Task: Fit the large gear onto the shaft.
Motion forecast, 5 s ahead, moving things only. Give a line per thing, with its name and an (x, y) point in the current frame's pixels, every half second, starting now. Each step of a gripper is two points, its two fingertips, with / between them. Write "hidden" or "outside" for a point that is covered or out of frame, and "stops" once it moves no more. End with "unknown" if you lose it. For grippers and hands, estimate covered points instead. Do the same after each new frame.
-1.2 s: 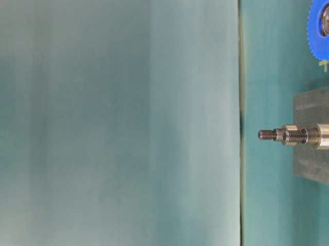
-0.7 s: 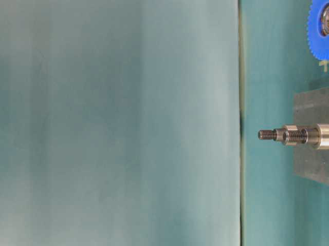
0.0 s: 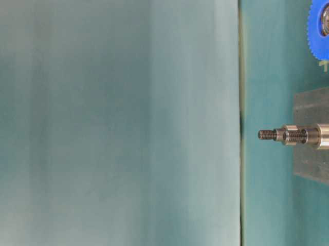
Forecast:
large blue gear: (327, 23) (327, 23) (327, 23) (327, 23) (327, 23) (327, 23) (327, 23) (305, 40) (260, 82) (260, 115) (261, 134)
right gripper: outside (284, 7)/(283, 2) (328, 24)/(325, 18) (328, 25)/(325, 19) (328, 22)/(327, 15) (328, 21)/(328, 13) (328, 22)/(328, 13) (304, 39)/(303, 31) (252, 82)/(248, 75) (254, 115)/(248, 106) (255, 134)/(249, 125)
left gripper: outside (214, 240)/(221, 245) (215, 235)/(224, 244) (220, 231)/(229, 240) (222, 226)/(231, 236) (223, 223)/(232, 233) (223, 223)/(232, 233) (221, 224)/(231, 234) (218, 227)/(228, 236) (218, 232)/(228, 241) (218, 235)/(228, 243)

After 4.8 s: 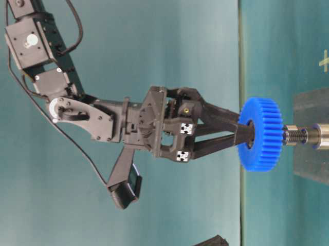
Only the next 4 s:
large blue gear: (260, 134) (262, 134) (269, 134) (274, 134) stops
right gripper: (254, 134)/(248, 125) (256, 133)/(249, 124) (258, 133)/(250, 123) (258, 134)/(247, 121) (271, 152)/(259, 138) (262, 144)/(251, 131) (263, 135)/(251, 124) (236, 122)/(226, 112) (213, 103)/(207, 95)

